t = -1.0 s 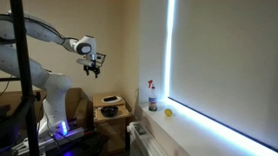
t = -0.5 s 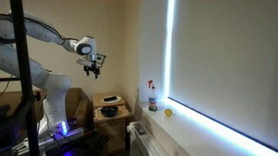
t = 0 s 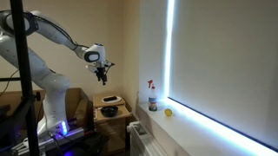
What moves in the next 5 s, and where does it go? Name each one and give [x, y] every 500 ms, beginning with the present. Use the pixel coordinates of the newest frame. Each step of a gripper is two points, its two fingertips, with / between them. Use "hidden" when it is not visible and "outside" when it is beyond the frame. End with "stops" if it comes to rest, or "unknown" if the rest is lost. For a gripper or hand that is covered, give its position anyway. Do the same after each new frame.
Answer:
black two-finger gripper: [104, 85]/[99, 81] [101, 87]/[100, 84] [99, 95]/[100, 92] [100, 101]/[102, 99] [105, 107]/[106, 104] [108, 108]/[110, 104] [109, 108]/[111, 105] [110, 110]/[112, 107] [110, 111]/[113, 108] stops

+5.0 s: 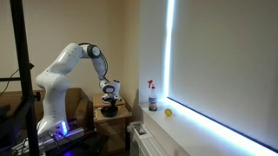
black cloth: [110, 110] [110, 109] [113, 102] [116, 95] [130, 99] [143, 104] [154, 108] [160, 114] [167, 120] [169, 121] [170, 122]
black two-finger gripper: [111, 110]/[112, 109] [111, 107]/[112, 107] [112, 100]/[114, 99] [115, 95]/[116, 95] [129, 99]/[130, 98] [142, 102]/[143, 101] [153, 106]/[154, 105] [160, 112]/[161, 111] [167, 118]/[169, 117] [168, 119]/[171, 118] [168, 111]/[177, 109]

